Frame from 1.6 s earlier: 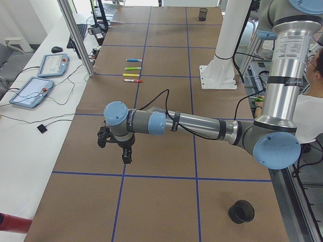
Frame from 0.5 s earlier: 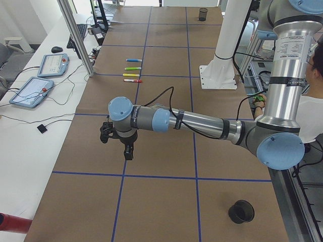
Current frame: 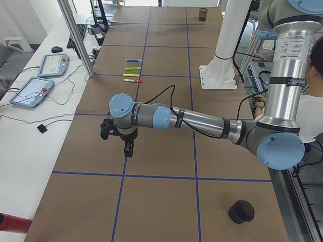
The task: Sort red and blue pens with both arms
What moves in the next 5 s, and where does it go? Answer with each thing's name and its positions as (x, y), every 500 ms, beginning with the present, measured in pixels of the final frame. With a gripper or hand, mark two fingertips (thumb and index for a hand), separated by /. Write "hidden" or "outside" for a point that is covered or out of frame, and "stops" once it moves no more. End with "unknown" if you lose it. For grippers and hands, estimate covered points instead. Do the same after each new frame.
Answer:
robot's left gripper: (131, 154)/(133, 137) (131, 153)/(133, 136) (131, 147)/(134, 131) (131, 142)/(134, 126) (133, 130)/(137, 115) (132, 111)/(137, 99) (131, 96)/(136, 86) (131, 91)/(135, 81) (130, 86)/(133, 77) (129, 82)/(132, 75) (127, 82)/(130, 75)
robot's right gripper: (159, 8)/(158, 4) (159, 8)/(158, 4) (159, 8)/(158, 4) (158, 8)/(157, 4) (158, 10)/(157, 6) (158, 11)/(156, 7) (157, 12)/(156, 8) (157, 12)/(155, 9) stops

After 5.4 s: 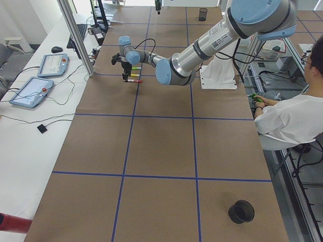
red and white pen: (133, 81) (133, 81) (133, 81) (133, 81) (133, 81) (133, 80) (134, 79) (135, 77) (137, 82) (139, 91) (146, 112)
hand on the right: (257, 99)/(254, 96) (258, 99)/(254, 96) (258, 98)/(255, 96) (258, 98)/(255, 96) (258, 98)/(255, 95) (259, 98)/(256, 95) (260, 99)/(257, 96) (261, 100)/(258, 97) (261, 100)/(259, 97) stops
robot's left gripper: (127, 82)/(129, 76) (128, 82)/(130, 77) (129, 82)/(130, 77) (130, 83)/(132, 78) (131, 83)/(132, 79) (131, 82)/(132, 81) (131, 79)/(131, 78) (132, 77)/(133, 75) (134, 81)/(135, 79) (137, 91)/(137, 89) (144, 112)/(144, 110)
robot's right gripper: (158, 16)/(156, 12) (159, 16)/(157, 13) (160, 17)/(158, 14) (160, 17)/(158, 14) (160, 17)/(158, 14) (160, 17)/(159, 14) (160, 17)/(158, 14) (158, 17)/(157, 14) (154, 22)/(153, 18) (149, 27)/(149, 23) (147, 30)/(147, 25)

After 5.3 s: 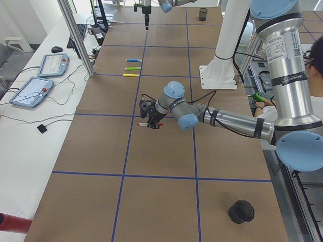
red and white pen: (150, 125) (165, 149) (182, 173) (215, 194) (227, 201) (232, 203) (238, 205) (240, 207) (241, 210) (242, 212) hidden
robot's left gripper: (148, 127)/(148, 124) (154, 157)/(154, 154) (179, 175)/(178, 171) (211, 201)/(210, 197) (227, 203)/(226, 199) (233, 207)/(231, 203) (234, 207)/(233, 204) (237, 209)/(236, 206) (240, 211)/(238, 207) (243, 216)/(239, 205) (244, 220)/(236, 201)

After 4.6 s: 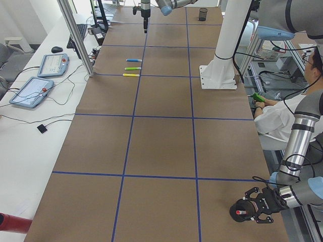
blue pen: (134, 60) (134, 60) (134, 60) (134, 60) (134, 60) (134, 60) (134, 60) (134, 60) (133, 60) (133, 59) (134, 46)
robot's left gripper: (244, 218)/(239, 203) (241, 220)/(234, 201) (217, 231)/(210, 209) (184, 234)/(179, 210) (135, 207)/(135, 185) (114, 181)/(117, 162) (113, 178)/(116, 158) (112, 177)/(115, 157) (111, 176)/(115, 157) (111, 175)/(114, 155) (109, 159)/(112, 141)
robot's right gripper: (145, 34)/(146, 30) (145, 35)/(146, 31) (146, 36)/(146, 32) (142, 40)/(143, 35) (131, 49)/(133, 44) (128, 58)/(130, 52) (130, 61)/(132, 57) (132, 62)/(133, 59) (132, 62)/(133, 60) (132, 61)/(132, 60) (128, 48)/(129, 47)

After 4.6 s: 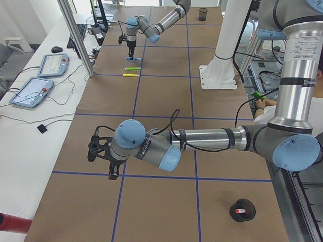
blue pen: (133, 59) (135, 42) (137, 25) (153, 12) (167, 7) (179, 5) (191, 3) (196, 4) stops
robot's left gripper: (111, 173)/(114, 154) (110, 154)/(112, 137) (112, 139)/(115, 125) (118, 131)/(120, 118) (117, 129)/(120, 116) (117, 127)/(119, 114) stops
robot's right gripper: (131, 60)/(132, 59) (129, 44)/(129, 43) (135, 27)/(136, 26) (151, 13)/(152, 13) (166, 3)/(167, 2) (182, 0)/(182, 0) (191, 2)/(191, 2) (195, 6)/(194, 5) stops

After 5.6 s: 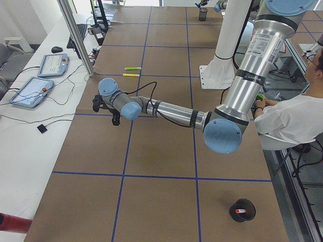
blue pen: (199, 8) (200, 8) (200, 8) (201, 10) (202, 12) stops
robot's left gripper: (118, 123)/(120, 110) (118, 122)/(120, 109) (118, 122)/(120, 109) (118, 121)/(120, 108) (119, 121)/(120, 108) (119, 121)/(121, 108) (120, 121)/(121, 108) (119, 124)/(121, 111) (114, 136)/(119, 122) (111, 149)/(117, 134) (112, 155)/(118, 139)
robot's right gripper: (197, 8)/(197, 7) (198, 9)/(198, 8) (199, 9)/(199, 8) (199, 9)/(199, 8) (199, 9)/(199, 6) (193, 1)/outside outside outside (149, 4)/(148, 0) (149, 8)/(147, 5) (149, 9)/(148, 5)

